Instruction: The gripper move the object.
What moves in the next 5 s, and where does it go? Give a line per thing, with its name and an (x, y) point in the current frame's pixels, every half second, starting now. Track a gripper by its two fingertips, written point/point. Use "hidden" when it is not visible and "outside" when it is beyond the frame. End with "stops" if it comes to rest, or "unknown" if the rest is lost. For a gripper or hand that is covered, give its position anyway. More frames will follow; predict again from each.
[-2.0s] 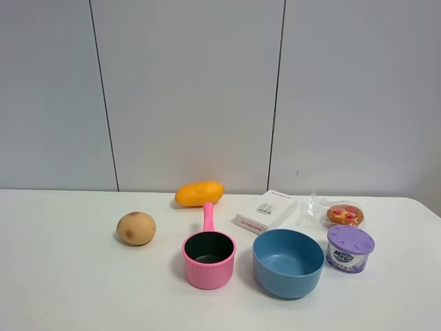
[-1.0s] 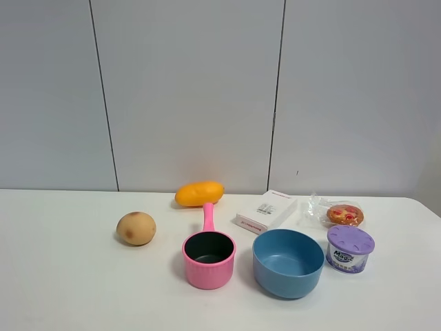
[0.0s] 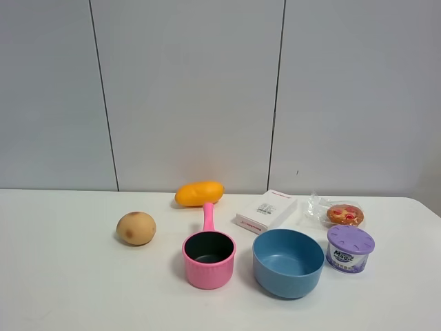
tan round squishy bun: (136, 228) (136, 228) (136, 228) (136, 229) (138, 230) (138, 230) (139, 230) (172, 213) (215, 192) (259, 170) (275, 197)
black robot gripper: outside (67, 124)/(17, 119) (135, 171)/(88, 165) (149, 223)/(118, 213) (157, 237)/(131, 224) (162, 239)/(137, 224) (163, 228)/(151, 222) (199, 206)/(191, 204) (246, 182)/(237, 180) (293, 158)/(284, 156) (313, 192)/(303, 188)

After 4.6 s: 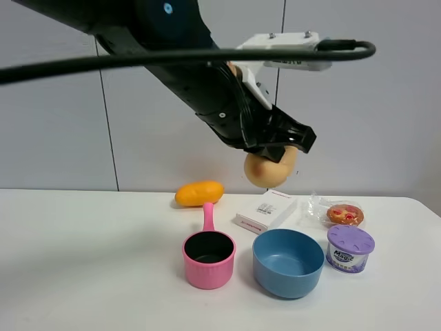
tan round squishy bun: (271, 164) (277, 210) (288, 242) (296, 247) (294, 252) (290, 256) (288, 255) stops
black robot gripper: (307, 151)/(297, 149) (316, 207)/(306, 203) (329, 246)/(319, 240) (339, 254)/(329, 247) (336, 262)/(326, 254) (315, 236)/(297, 225) (283, 174)/(250, 158) (251, 113)/(203, 92) (125, 78)/(80, 59) (9, 55)/(0, 45) outside

